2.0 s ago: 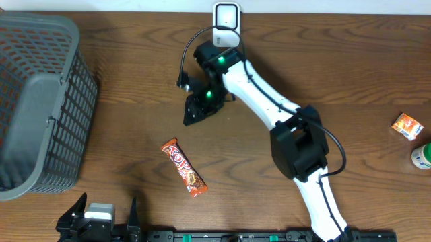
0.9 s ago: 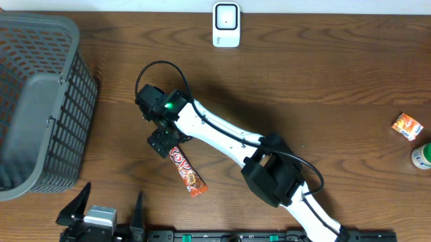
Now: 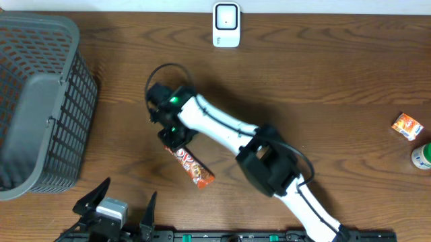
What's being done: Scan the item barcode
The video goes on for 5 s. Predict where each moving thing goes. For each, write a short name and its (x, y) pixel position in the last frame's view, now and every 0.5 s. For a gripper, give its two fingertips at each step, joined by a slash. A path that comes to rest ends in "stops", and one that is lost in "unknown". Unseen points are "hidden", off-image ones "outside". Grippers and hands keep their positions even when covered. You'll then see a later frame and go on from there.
red-orange wrapped candy bar: (190, 165) (199, 134) (206, 121) (210, 116) (211, 115) (213, 114) (213, 114) (213, 114) (208, 118) (187, 111) (189, 116)
robot's left gripper: (111, 179)/(155, 192) (146, 149)/(178, 170) (180, 129)/(201, 147) (210, 142)/(226, 154) (214, 138)/(231, 142) (208, 128)/(223, 120) (221, 129)/(223, 128) (222, 127)/(223, 127) (207, 142)/(208, 142) (184, 129)/(186, 129) (181, 132)/(182, 133)
robot's right gripper: (175, 147)/(175, 147) (182, 107)/(182, 107) (193, 99)/(193, 99) (203, 99)/(204, 99) (209, 91)/(209, 90) (205, 92)/(206, 92) (202, 93)/(203, 93) (195, 95)/(211, 91) (233, 72)/(264, 69) (302, 47)/(337, 55) (293, 51)/(327, 59)

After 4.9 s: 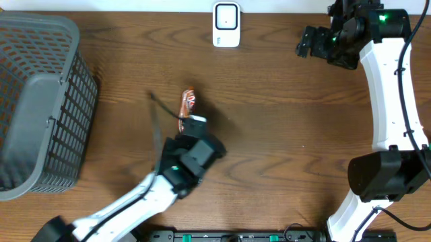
red-orange wrapped candy bar: (187, 114) (200, 121) (205, 128) (205, 132) (205, 132) (205, 132) (211, 134) (225, 139) (233, 141) stops
robot's left gripper: (179, 135)/(181, 135) (180, 138)/(186, 142) (196, 122)/(223, 134) (141, 133)/(178, 139) (126, 146)/(164, 148) (125, 149)/(162, 152) stops
robot's right gripper: (296, 49)/(329, 58) (288, 53)/(321, 61) (287, 53)/(320, 61) (240, 91)/(270, 101) (193, 121)/(220, 137) (190, 136)/(211, 152) (196, 140)/(209, 150) (232, 152)/(244, 151) (219, 150)/(242, 142) (228, 135)/(254, 135) (231, 144)/(251, 144)

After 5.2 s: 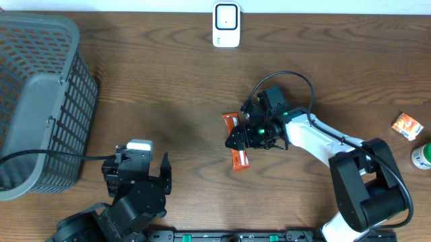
red-orange wrapped candy bar: (236, 142) (231, 143) (230, 143) (231, 143) (238, 139) (252, 133) (245, 144) (245, 148) stops
robot's right gripper: (227, 145)/(246, 143) (230, 146)/(235, 146) (228, 150)/(235, 150) (232, 156)/(233, 156) (243, 145)/(243, 145) (260, 136)/(260, 136) (251, 146)/(251, 146) (243, 151)/(253, 137) (247, 140)/(269, 126) (265, 141)/(286, 142) (244, 149)/(263, 147)

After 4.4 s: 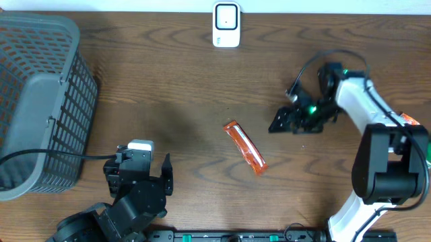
red-orange wrapped candy bar: (245, 148) (245, 148) (245, 148) (252, 145) (259, 140) (259, 134) (257, 104) (253, 72) (246, 27) (250, 8) (240, 19)
robot's right gripper: (270, 131)/(291, 132) (249, 146)/(267, 146) (245, 155)/(257, 153) (253, 159)/(253, 159) (271, 142)/(271, 142) (268, 144)/(268, 144) (262, 133)/(262, 133) (264, 81)/(264, 81) (254, 24)/(254, 24) (257, 8)/(257, 8) (250, 21)/(250, 21)

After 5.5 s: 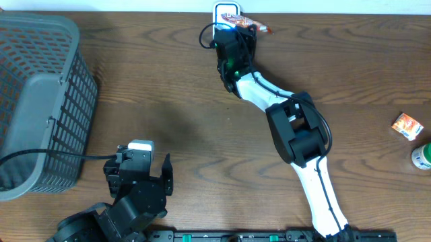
red-orange wrapped candy bar: (246, 23) (288, 39) (333, 73) (378, 107) (414, 134) stops
robot's left gripper: (131, 152)/(167, 156) (131, 152)/(167, 156) (131, 152)/(167, 156) (131, 152)/(167, 156) (131, 152)/(167, 156) (131, 152)/(167, 156) (132, 149)/(169, 153) (82, 94)/(134, 85) (122, 58)/(148, 76) (50, 99)/(96, 106) (74, 107)/(125, 119)
robot's right gripper: (255, 27)/(255, 27) (301, 42)/(301, 42) (412, 74)/(412, 74) (429, 104)/outside outside outside (381, 64)/outside (383, 86)/outside (387, 83)/outside (402, 103)/outside outside

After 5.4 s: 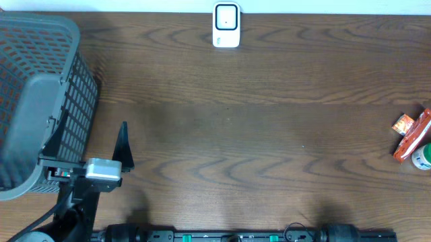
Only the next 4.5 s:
robot's left gripper: (70, 110)/(123, 121) (67, 151)/(122, 155) (63, 160)/(119, 161) (64, 160)/(119, 161) (78, 156)/(128, 162) (130, 150)/(165, 170) (129, 129)/(162, 141) (110, 139)/(142, 137) (106, 140)/(138, 137) (106, 140)/(138, 137)
robot's right gripper: outside (399, 162)/outside (358, 129)/(383, 137) (342, 130)/(360, 145) stops

